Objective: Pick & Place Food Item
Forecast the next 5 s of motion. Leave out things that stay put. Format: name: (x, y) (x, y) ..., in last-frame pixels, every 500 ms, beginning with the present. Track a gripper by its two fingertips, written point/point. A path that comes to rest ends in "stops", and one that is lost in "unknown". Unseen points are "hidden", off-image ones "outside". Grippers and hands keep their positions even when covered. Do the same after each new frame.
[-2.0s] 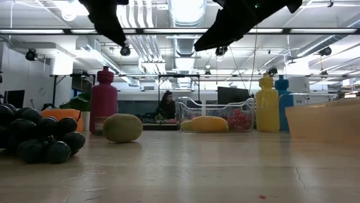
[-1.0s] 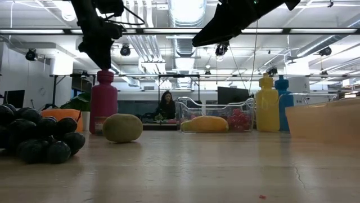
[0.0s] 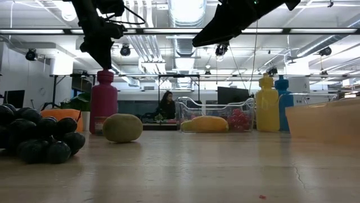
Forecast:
pink water bottle: (104, 103) (104, 103) (104, 103) (104, 103) (104, 103) (104, 103) (103, 103) (109, 96) (122, 79) (137, 72) (155, 76)
robot's left gripper: (107, 70)/(109, 69) (107, 70)/(109, 69) (107, 70)/(109, 69) (106, 71)/(108, 70) (105, 72)/(108, 71) (105, 71)/(107, 71) (106, 71)/(107, 71) (110, 66)/(111, 65) (118, 49)/(119, 48) (130, 39)/(131, 38) (153, 38)/(153, 37)
robot's right gripper: (194, 42)/(193, 45) (194, 42)/(193, 45) (194, 42)/(193, 45) (193, 42)/(193, 45) (193, 41)/(193, 45) (193, 42)/(193, 45) (193, 41)/(193, 45) (194, 42)/(194, 45) (197, 37)/(197, 41) (203, 31)/(203, 37) (207, 35)/(206, 40)

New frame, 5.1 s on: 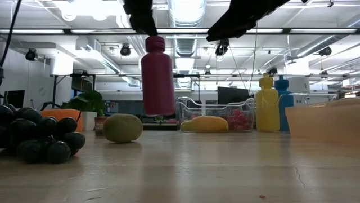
pink water bottle: (157, 77) (165, 76) (166, 84) (167, 88) stops
robot's left gripper: (155, 38)/(155, 36) (164, 29)/(163, 27) (166, 28)/(164, 25) (168, 31)/(167, 28) (169, 32)/(167, 27) (170, 31)/(167, 26) (170, 31)/(168, 26) (170, 31)/(168, 26) (171, 31)/(167, 24) (167, 12)/(162, 4) (146, 2)/outside
robot's right gripper: (209, 35)/(208, 40) (216, 35)/(214, 41) (218, 31)/(215, 38) (219, 31)/(216, 38) (219, 31)/(215, 38) (219, 32)/(216, 38) (219, 31)/(215, 38) (219, 31)/(215, 38) (219, 31)/(215, 38) (219, 31)/(215, 38) (205, 24)/(202, 32)

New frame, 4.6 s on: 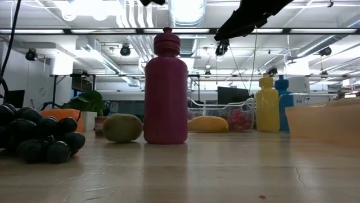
robot's left gripper: (163, 3)/outside (141, 7)/(135, 1) (127, 8)/(121, 2) (125, 12)/(118, 7) stops
robot's right gripper: (219, 33)/(216, 39) (200, 20)/(196, 29) outside/(177, 14) (173, 1)/(173, 16) (164, 11)/(165, 25) (161, 21)/(162, 33) (158, 25)/(159, 36) (158, 24)/(159, 35) (158, 24)/(159, 36) (158, 28)/(159, 35) (159, 32)/(159, 35)

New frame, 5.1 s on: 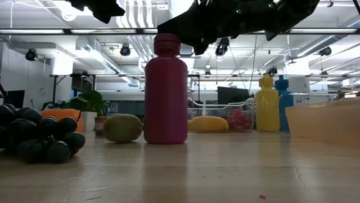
pink water bottle: (166, 90) (173, 85) (189, 73) (218, 50) (239, 43) (256, 42) (271, 48) (283, 54) (294, 60) (300, 70) (305, 85)
robot's right gripper: (159, 32)/(159, 35) (161, 28)/(161, 30) (177, 15)/(178, 17) (210, 5)/(211, 7) (233, 3)/(234, 5) (251, 4)/(253, 5) (267, 18)/(269, 19) (275, 20)/(277, 21) (285, 26)/(288, 27) (292, 39)/(295, 39) (298, 54)/(301, 54)

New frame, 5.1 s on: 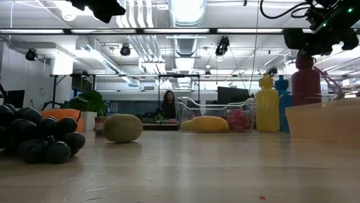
pink water bottle: (306, 88) (305, 96) (304, 103) stops
robot's left gripper: (125, 12)/(119, 7) (125, 12)/(119, 7) (125, 12)/(119, 7) (125, 12)/(119, 7) (125, 12)/(119, 7) (125, 12)/(119, 7) (125, 11)/(119, 6) (126, 11)/(120, 6) (125, 11)/(119, 6) (125, 15)/(118, 12) (135, 42)/(127, 41)
robot's right gripper: (298, 57)/(301, 57) (298, 68)/(301, 68) (296, 67)/(303, 67) (295, 67)/(305, 67) (292, 63)/(305, 63) (285, 53)/(295, 54) (274, 43)/(278, 44) (264, 27)/(264, 27) (269, 15)/(269, 16) (270, 10)/(270, 11) (269, 9)/(269, 10)

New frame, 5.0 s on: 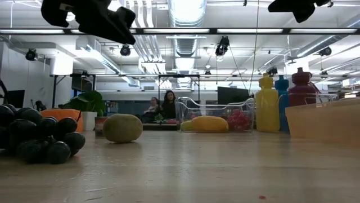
brown kiwi: (123, 128) (123, 128) (123, 128) (123, 128) (124, 129) (142, 127) (141, 127) (140, 127) (152, 127) (183, 126) (208, 126)
robot's left gripper: (135, 42)/(127, 41) (136, 60)/(128, 60) (132, 79)/(122, 78) (130, 99)/(120, 99) (129, 115)/(118, 116) (149, 109)/(140, 112) (150, 96)/(145, 96) (127, 116)/(122, 117) (127, 133)/(123, 133) (166, 117)/(164, 117) (173, 111)/(172, 112)

